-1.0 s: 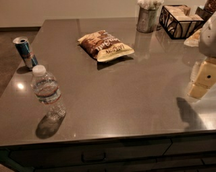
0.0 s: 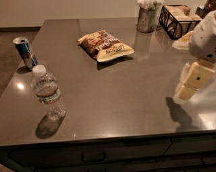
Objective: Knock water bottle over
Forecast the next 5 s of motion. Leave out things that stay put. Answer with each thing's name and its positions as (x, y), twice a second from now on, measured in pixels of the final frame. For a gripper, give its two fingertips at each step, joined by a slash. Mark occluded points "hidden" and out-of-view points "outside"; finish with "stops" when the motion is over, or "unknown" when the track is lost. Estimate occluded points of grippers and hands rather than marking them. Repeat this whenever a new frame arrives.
clear plastic water bottle: (49, 93) (49, 93) (49, 93) (49, 93) (49, 93) (49, 93) (50, 91) (52, 87) (54, 83) (78, 77) (102, 72)
robot gripper: (178, 101)/(173, 46) (143, 109)/(142, 52) (108, 117)/(110, 58) (77, 122)/(83, 62) (53, 122)/(65, 62) (44, 118)/(55, 65) (41, 109)/(51, 68) (41, 99)/(49, 71) (41, 89)/(47, 74) (67, 83)/(72, 69) (93, 78)/(97, 65)

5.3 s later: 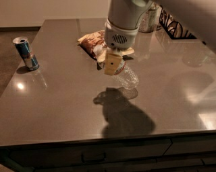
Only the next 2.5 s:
clear plastic water bottle: (117, 69) (125, 70) (129, 73) (131, 76) (130, 81) (128, 84)
robot gripper: (110, 75)/(114, 62) (118, 76)/(121, 64) (121, 81)/(123, 68) (121, 85)/(123, 72) (120, 91)/(121, 78) (119, 96)/(119, 83)

